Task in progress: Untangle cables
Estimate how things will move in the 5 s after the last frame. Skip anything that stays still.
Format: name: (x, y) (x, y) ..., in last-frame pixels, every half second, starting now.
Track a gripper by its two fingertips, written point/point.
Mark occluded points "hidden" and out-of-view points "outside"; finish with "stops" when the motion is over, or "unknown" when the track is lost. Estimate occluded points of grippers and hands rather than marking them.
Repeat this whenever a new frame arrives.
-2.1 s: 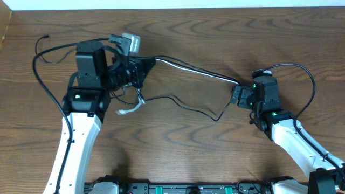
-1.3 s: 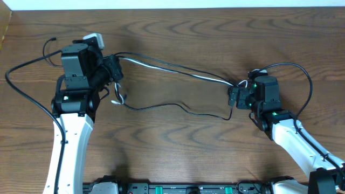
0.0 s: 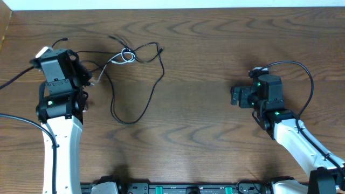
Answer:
white cable: (111, 66) (119, 70) (167, 84) (154, 84) (149, 95) stops
long black cable: (118, 79) (119, 79) (125, 79) (129, 79) stops
short black cable: (116, 57) (121, 62) (164, 75) (161, 78) (158, 94) stops
robot's left gripper: (73, 69)/(74, 68) (118, 64)/(119, 63) (186, 87)/(186, 87) (163, 78)/(164, 78) (119, 76)/(144, 77) (124, 63)/(150, 62) (133, 64)/(156, 63) (140, 67)/(161, 67) (142, 68)/(161, 68) (145, 70)/(162, 71) (148, 67)/(161, 67)
robot's right gripper: (232, 88)/(256, 87) (217, 84)/(237, 79) (214, 85)/(234, 79) stops

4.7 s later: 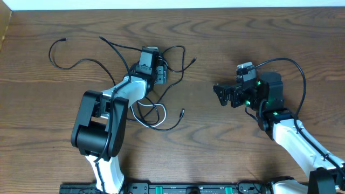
white cable: (150, 95) (150, 95) (150, 95) (150, 95) (150, 95) (150, 95) (152, 94) (156, 93) (160, 91) (167, 93) (178, 98)
long black cable: (130, 80) (130, 80) (130, 80) (130, 80) (130, 80) (130, 80) (132, 80) (134, 81) (137, 81) (140, 84) (144, 90)
short black cable: (159, 94) (159, 94) (159, 94) (159, 94) (159, 94) (159, 94) (161, 94) (166, 94) (170, 94) (174, 97) (178, 104)
robot's left gripper: (146, 70)/(162, 71) (149, 67)/(160, 67) (146, 60)/(159, 59) (137, 60)/(152, 58) (140, 62)/(155, 61) (142, 65)/(157, 64) (146, 66)/(155, 66) (156, 67)/(156, 67) (168, 49)/(169, 50) (186, 62)/(187, 62) (202, 74)/(203, 75)
robot's right gripper: (215, 87)/(235, 80) (215, 87)/(235, 80) (215, 87)/(236, 81) (216, 87)/(236, 81) (216, 87)/(236, 81) (216, 88)/(236, 81) (216, 88)/(236, 81) (216, 88)/(236, 81) (215, 88)/(236, 81) (209, 85)/(228, 76) (217, 84)/(239, 81)

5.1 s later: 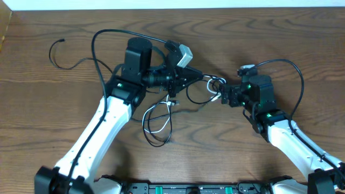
long black cable: (144, 92) (151, 91) (157, 89) (154, 88) (152, 86) stops
short black cable: (179, 106) (182, 107) (186, 109) (181, 108) (177, 106) (175, 104) (175, 103) stops
robot's left gripper: (202, 75)/(202, 75) (175, 56)/(176, 57) (151, 51)/(154, 53) (179, 71)/(183, 75) (186, 73)/(187, 74) (190, 75)/(199, 81) (175, 73)/(192, 77) (179, 76)/(196, 77) (186, 79)/(199, 80) (192, 75)/(193, 75) (188, 76)/(189, 76)
robot's right gripper: (222, 86)/(245, 84) (233, 89)/(246, 89) (219, 83)/(219, 83) (205, 84)/(205, 84) (208, 75)/(208, 75) (202, 73)/(203, 73) (203, 73)/(203, 73) (203, 71)/(203, 71) (202, 71)/(202, 71) (201, 72)/(201, 72) (196, 77)/(209, 72)

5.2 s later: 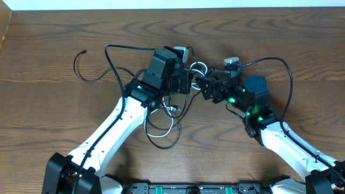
white cable: (177, 98) (188, 91) (205, 80) (205, 81) (204, 82) (203, 83) (203, 83) (203, 83) (204, 83) (203, 84) (201, 81)
long black cable: (151, 86) (155, 90) (164, 94) (161, 95) stops
short black cable: (175, 101) (180, 95) (189, 85) (184, 84) (182, 85) stops
robot's left gripper: (192, 75)/(193, 76) (198, 79)/(199, 79) (160, 67)/(161, 67) (141, 71)/(142, 71) (141, 76)/(162, 75) (163, 69)/(183, 82) (176, 63)/(193, 80) (190, 62)/(201, 84) (192, 61)/(201, 80) (195, 67)/(198, 74) (192, 67)/(193, 67)
robot's right gripper: (197, 78)/(212, 73) (218, 87)/(238, 88) (233, 88)/(251, 92) (243, 89)/(245, 90) (233, 83)/(233, 83) (223, 82)/(237, 83) stops

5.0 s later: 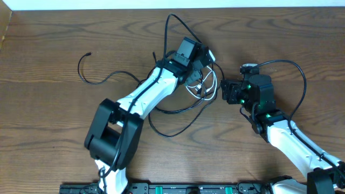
white cable: (201, 81) (191, 74) (182, 69) (175, 64) (182, 56) (189, 49) (192, 46) (156, 50) (127, 61) (129, 65) (129, 67)
long black cable: (161, 95) (160, 95) (160, 96) (160, 96) (160, 96) (160, 96) (160, 96) (160, 96) (165, 96) (179, 93) (175, 95)
short black cable: (181, 85) (180, 84) (178, 83) (176, 83) (174, 84) (173, 85) (175, 86) (176, 88) (185, 90) (218, 84) (208, 85)
robot's left gripper: (192, 65)/(192, 66) (189, 35)/(190, 36) (148, 37)/(149, 37) (136, 25)/(138, 26) (156, 25)/(157, 26) (190, 30)/(191, 31) (189, 24)/(190, 25) (81, 4)/(82, 5) (49, 6)/(51, 6) (17, 24)/(19, 23) (60, 12)/(61, 12)
robot's right gripper: (222, 82)/(237, 82) (221, 82)/(238, 82) (221, 82)/(239, 82) (197, 81)/(214, 66) (178, 87)/(193, 67) (175, 80)/(193, 63) (189, 82)/(208, 74) (224, 81)/(241, 81) (219, 80)/(225, 79) (259, 88)/(259, 88) (209, 81)/(226, 73)

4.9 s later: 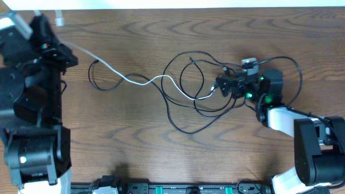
white cable: (125, 71) (151, 55) (185, 51) (210, 57) (216, 69) (267, 48) (265, 50) (258, 57) (252, 63) (248, 69) (251, 77)
robot's left gripper: (44, 17)/(46, 16) (119, 2)/(120, 3) (189, 26)/(190, 27) (204, 29)/(205, 30) (128, 38)/(144, 36) (135, 51)/(150, 49) (168, 47)/(188, 50) (190, 43)/(201, 67) (206, 49)/(210, 77) (210, 53)/(210, 77) (224, 64)/(219, 86)
robot's right gripper: (216, 79)/(234, 74) (181, 90)/(194, 71) (171, 94)/(184, 73) (182, 79)/(182, 79) (217, 49)/(217, 49) (267, 2)/(267, 2) outside (256, 3)/(256, 3) (240, 24)/(240, 24) (236, 33)/(236, 33) (234, 40)/(234, 40)

